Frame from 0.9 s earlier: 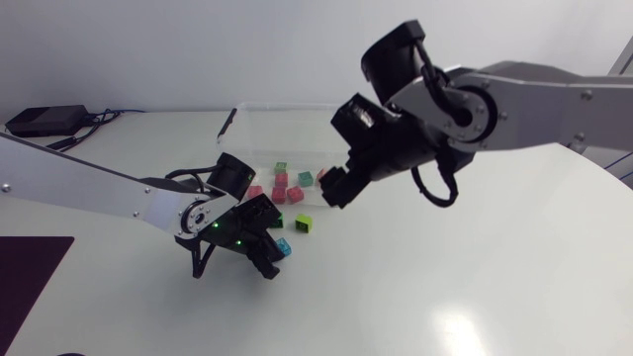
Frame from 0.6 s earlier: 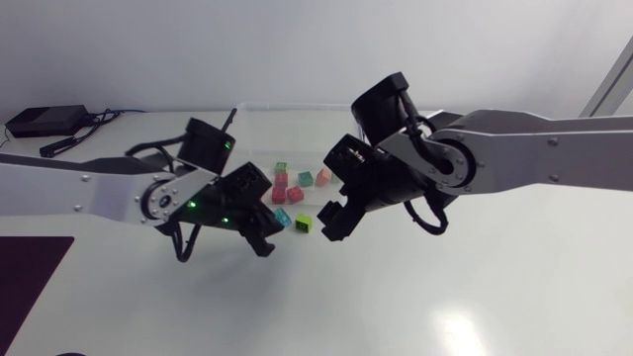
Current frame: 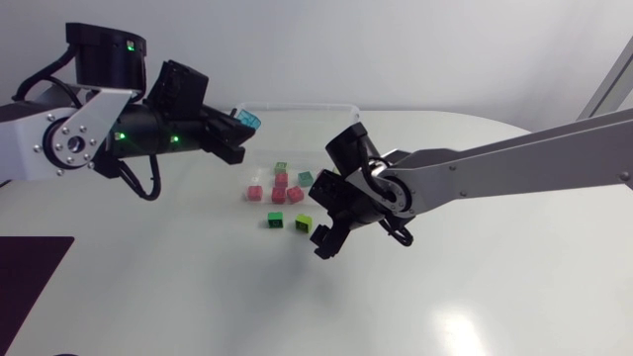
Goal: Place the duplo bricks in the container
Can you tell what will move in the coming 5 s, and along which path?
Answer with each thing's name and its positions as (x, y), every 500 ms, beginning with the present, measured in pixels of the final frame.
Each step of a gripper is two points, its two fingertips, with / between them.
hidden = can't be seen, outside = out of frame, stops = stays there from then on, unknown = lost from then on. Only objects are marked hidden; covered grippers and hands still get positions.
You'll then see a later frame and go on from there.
blue duplo brick: (247, 122) (258, 101) (267, 161) (257, 182) (257, 182) (257, 182) (257, 182) hidden hidden hidden hidden
lime green duplo brick: (304, 223) (304, 223) (303, 223) (301, 222) (302, 224) (309, 195) (314, 136) hidden hidden (318, 195) (318, 195)
light green duplo brick: (281, 169) (281, 169) (284, 169) (295, 171) stops
robot's left gripper: (244, 132)/(255, 140) (254, 110)/(265, 114) (252, 111)/(276, 121) (215, 83)/(249, 95) (196, 106)/(230, 122) (220, 166)/(247, 191) (252, 210)/(275, 234) (254, 216)/(281, 233) (257, 213)/(286, 226) (263, 220)/(284, 229) (269, 223)/(282, 229)
robot's right gripper: (316, 239)/(335, 212) (310, 238)/(326, 212) (303, 232)/(319, 206) (298, 234)/(310, 213) (303, 229)/(307, 221) (311, 200)/(316, 191) (314, 142)/(321, 133) (319, 125)/(327, 118) (318, 120)/(326, 114) (316, 130)/(341, 110) (331, 148)/(360, 124)

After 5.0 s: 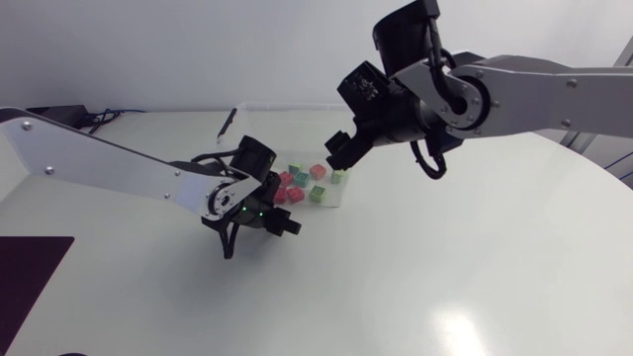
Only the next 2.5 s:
robot's left gripper: (269, 223)/(282, 229) (245, 135)/(261, 139) (249, 123)/(267, 128) (211, 90)/(252, 100) (135, 106)/(187, 118) (80, 143)/(142, 158)
robot's right gripper: (331, 148)/(360, 124) (346, 181)/(375, 153) (355, 192)/(385, 162) (376, 179)/(413, 147) (443, 168)/(494, 139) (479, 180)/(538, 155)

